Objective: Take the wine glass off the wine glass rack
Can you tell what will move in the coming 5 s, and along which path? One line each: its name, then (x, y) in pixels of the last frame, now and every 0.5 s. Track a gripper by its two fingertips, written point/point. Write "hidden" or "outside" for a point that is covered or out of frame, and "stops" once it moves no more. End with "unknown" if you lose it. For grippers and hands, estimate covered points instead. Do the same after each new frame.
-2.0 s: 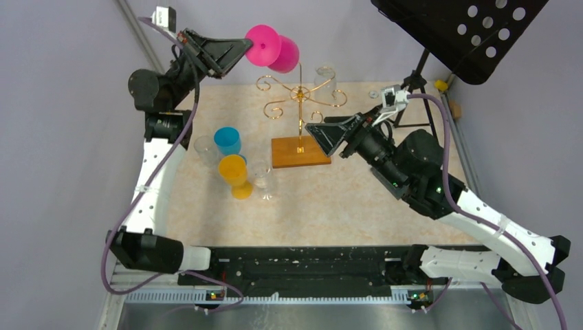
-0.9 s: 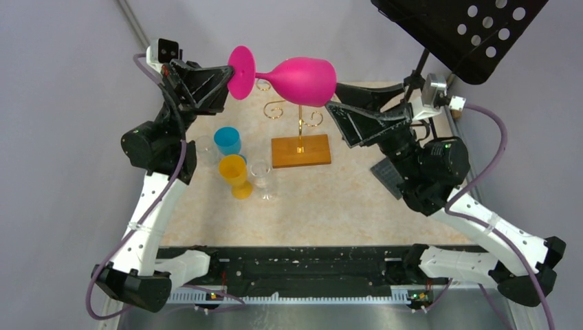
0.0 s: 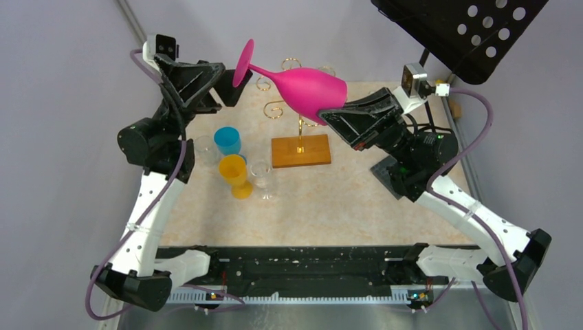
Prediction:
pink wine glass: (295, 86) (335, 73) (323, 119) (301, 163) (297, 174) (298, 178) (297, 180) (297, 181) (297, 181) (297, 180) (294, 175)
robot's left gripper: (247, 68)/(220, 63) (243, 67)/(237, 70) (227, 74)/(243, 74) (209, 94)/(233, 92) (200, 105)/(225, 102) (196, 108)/(223, 105) stops
robot's right gripper: (319, 108)/(319, 108) (348, 92)/(348, 92) (335, 134)/(335, 133) (309, 171)/(309, 171) (296, 189)/(296, 188) (293, 190)/(293, 189) (290, 190)/(290, 190) (286, 187)/(290, 183) (283, 183)/(287, 180) (285, 181)/(285, 181) (285, 175)/(285, 175)

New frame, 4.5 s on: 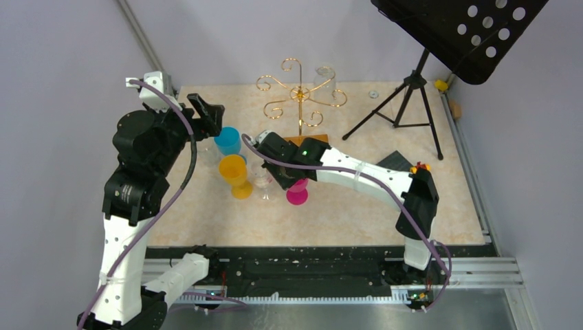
robot's left gripper: (195, 109)/(222, 106) (195, 109)/(222, 106) (195, 109)/(222, 106) (194, 109)/(222, 107) (194, 109)/(221, 107) (206, 113)/(231, 112) (209, 114)/(233, 112) (207, 113)/(232, 112) stops
robot's right gripper: (285, 181)/(285, 181) (285, 175)/(285, 175) (284, 174)/(287, 171) (276, 167)/(288, 158) (302, 101)/(316, 96) (349, 64)/(353, 67) (339, 67)/(342, 70) (333, 67)/(335, 70) (331, 67)/(333, 69) (327, 67)/(329, 69) (325, 65)/(327, 67)

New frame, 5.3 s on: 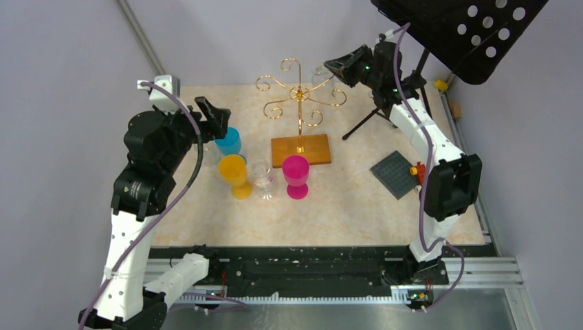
clear wine glass: (322, 80) (324, 81) (327, 79) (328, 82) (329, 83) (331, 85) (321, 83) (313, 79) (312, 70) (315, 53) (323, 52)
robot's left gripper: (202, 113)/(228, 110) (201, 113)/(227, 111) (201, 113)/(227, 111) (201, 113)/(227, 111) (203, 113)/(229, 111) (203, 113)/(229, 111) (203, 113)/(229, 111) (203, 113)/(229, 111) (205, 113)/(230, 112) (211, 113)/(236, 112) (224, 109)/(245, 112)
robot's right gripper: (324, 65)/(325, 66) (328, 67)/(329, 68) (333, 65)/(333, 66) (334, 66)/(334, 67) (334, 67)/(334, 68) (336, 71)/(337, 72) (326, 71)/(326, 72) (313, 64)/(313, 64) (316, 58)/(316, 59) (319, 39)/(319, 40) (322, 34)/(322, 35)

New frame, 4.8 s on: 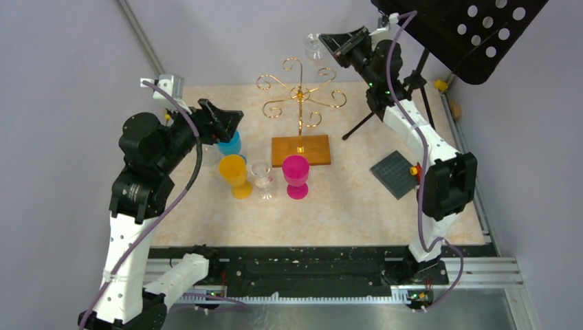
clear wine glass: (314, 47) (341, 61) (360, 89) (360, 140) (348, 157) (343, 152) (343, 149) (344, 145) (344, 129) (345, 115) (348, 118)
robot's left gripper: (218, 111)/(241, 112) (241, 105)/(257, 110) (287, 116)/(293, 122) (321, 133)/(328, 136) (333, 152)/(340, 151) (338, 151)/(340, 149) (344, 152)/(344, 152) (344, 149)/(344, 149) (334, 127)/(334, 127) (325, 120)/(325, 120) (324, 121)/(324, 121)
robot's right gripper: (320, 37)/(320, 37) (337, 29)/(337, 30) (373, 74)/(374, 74) (362, 131)/(362, 131) (354, 142)/(354, 142) (350, 139)/(351, 139) (349, 137)/(349, 137) (365, 127)/(367, 129) (382, 124)/(382, 122) (378, 126)/(370, 117) (372, 136)/(365, 127)

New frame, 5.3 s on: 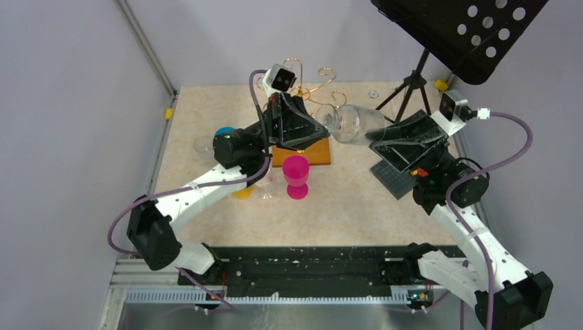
clear wine glass: (352, 124) (357, 128) (366, 117) (372, 138) (359, 167) (344, 176) (337, 176) (330, 176) stops
robot's left gripper: (324, 127)/(324, 127) (328, 129)/(320, 127) (343, 131)/(322, 130) (304, 128)/(317, 139) (233, 133)/(263, 137) (217, 136)/(250, 139) (213, 139)/(246, 143) (214, 139)/(247, 143) (211, 139)/(244, 143) (191, 143)/(225, 143) (140, 153)/(174, 143)
robot's right gripper: (372, 141)/(367, 133) (370, 143)/(369, 142) (374, 132)/(374, 131) (379, 137)/(380, 137) (355, 166)/(356, 166) (334, 186)/(334, 186) (324, 184)/(325, 184) (321, 181)/(324, 180) (317, 178)/(324, 177) (327, 160)/(341, 159) (404, 138)/(435, 146)

